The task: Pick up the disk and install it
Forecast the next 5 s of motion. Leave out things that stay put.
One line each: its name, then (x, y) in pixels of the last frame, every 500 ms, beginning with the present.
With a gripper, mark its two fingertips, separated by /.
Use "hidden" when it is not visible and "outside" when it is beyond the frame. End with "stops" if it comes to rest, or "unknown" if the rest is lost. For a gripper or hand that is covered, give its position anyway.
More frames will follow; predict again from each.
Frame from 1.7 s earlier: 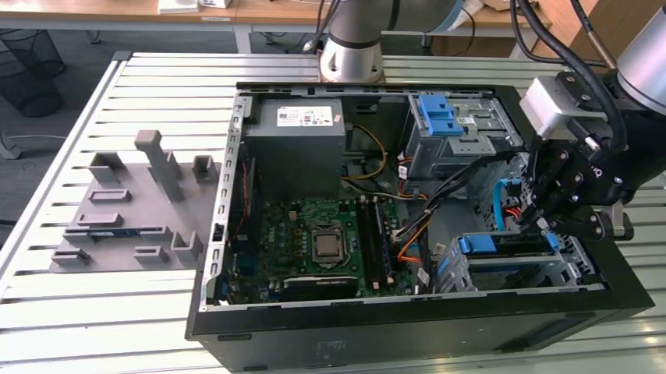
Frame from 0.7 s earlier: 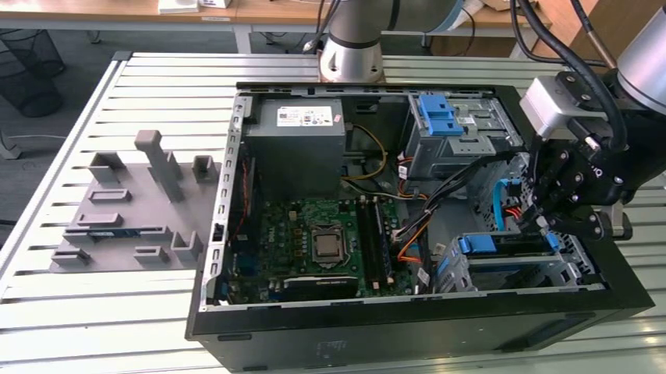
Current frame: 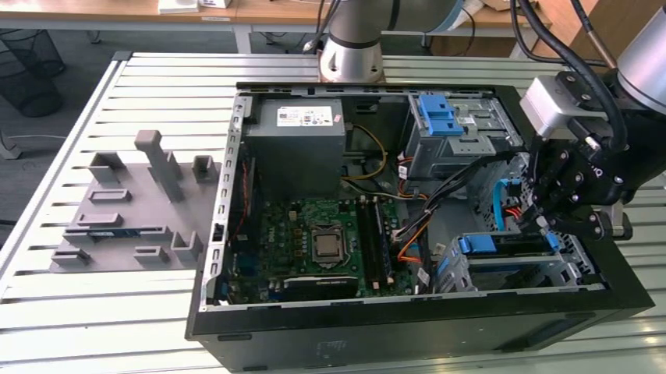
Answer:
gripper: (526, 225)/(528, 230) (527, 227)/(527, 228) (525, 222)/(530, 233) (525, 222)/(530, 233) (525, 222)/(530, 233) (529, 216)/(535, 228) (530, 213)/(536, 225) (528, 213)/(533, 225) (528, 213)/(533, 225) (528, 213)/(533, 225) (531, 209)/(537, 220)

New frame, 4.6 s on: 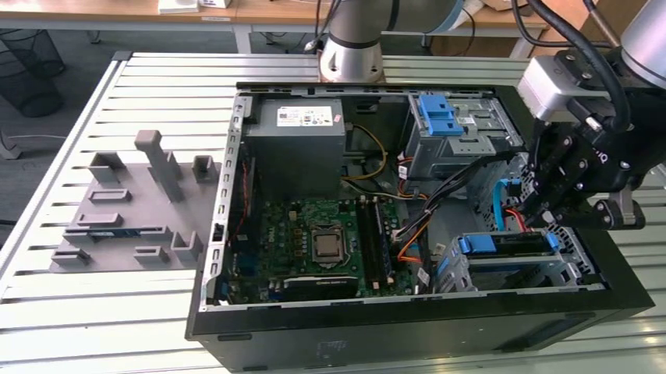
gripper: (528, 213)/(534, 225) (531, 208)/(537, 219) (520, 208)/(525, 219) (518, 205)/(524, 216) (517, 196)/(522, 207) (514, 184)/(519, 195) (507, 175)/(512, 186) (503, 172)/(511, 188) (500, 176)/(507, 192) (501, 184)/(508, 198) (503, 193)/(505, 197)

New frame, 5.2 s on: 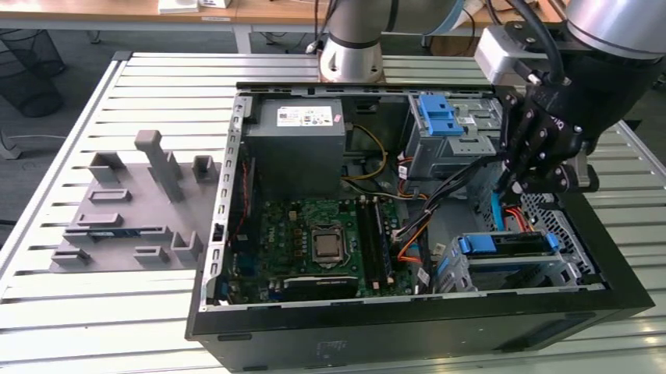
gripper: (503, 194)/(505, 198) (503, 204)/(506, 209) (504, 213)/(506, 218) (504, 221)/(506, 226) (502, 226)/(504, 231) stops

